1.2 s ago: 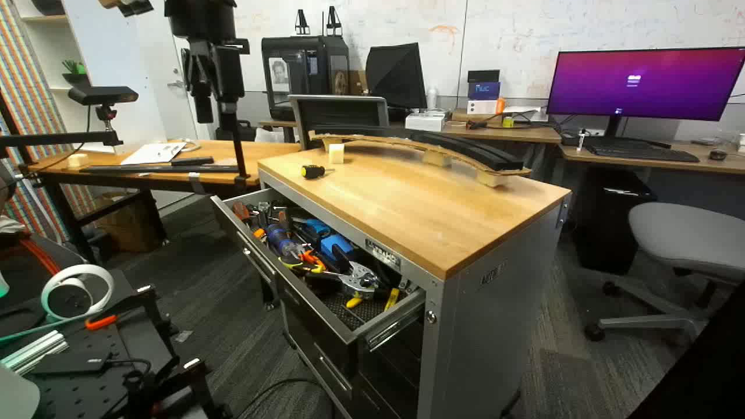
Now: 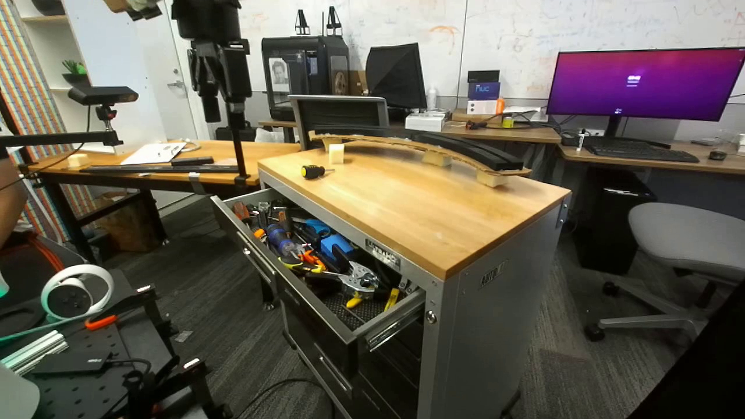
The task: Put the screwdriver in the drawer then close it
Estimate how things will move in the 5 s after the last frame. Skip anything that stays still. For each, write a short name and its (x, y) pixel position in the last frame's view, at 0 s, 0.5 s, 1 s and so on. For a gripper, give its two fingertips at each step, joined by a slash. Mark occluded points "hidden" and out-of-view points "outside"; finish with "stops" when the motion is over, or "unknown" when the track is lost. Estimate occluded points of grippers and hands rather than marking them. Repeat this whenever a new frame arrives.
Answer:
black and yellow stubby screwdriver: (314, 172) (314, 172) (314, 172) (303, 181) (283, 196) (264, 210) hidden hidden (267, 216) (277, 214) hidden
metal tool drawer: (314, 268) (314, 268) (314, 268) (314, 268) (314, 268) (314, 268) (314, 268) (314, 268) (318, 266) (330, 262) (345, 258)
gripper: (239, 131)/(216, 124) (280, 149)/(256, 139) (311, 169)/(288, 159) (321, 179)/(306, 171) (304, 179)/(296, 175) (266, 177)/(253, 171) (275, 196)/(252, 183) (248, 246)/(239, 228) (244, 263)/(244, 251) (271, 256)/(271, 256) (311, 248)/(311, 248)

